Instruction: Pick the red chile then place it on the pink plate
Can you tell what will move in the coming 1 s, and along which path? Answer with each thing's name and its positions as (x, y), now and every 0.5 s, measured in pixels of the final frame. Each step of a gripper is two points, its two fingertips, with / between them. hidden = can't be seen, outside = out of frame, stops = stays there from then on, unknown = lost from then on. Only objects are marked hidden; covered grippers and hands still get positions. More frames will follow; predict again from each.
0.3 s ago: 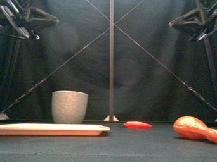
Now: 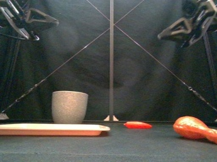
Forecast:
right gripper: (158, 36)/(159, 38) (147, 91)/(148, 91) (135, 113)/(135, 112)

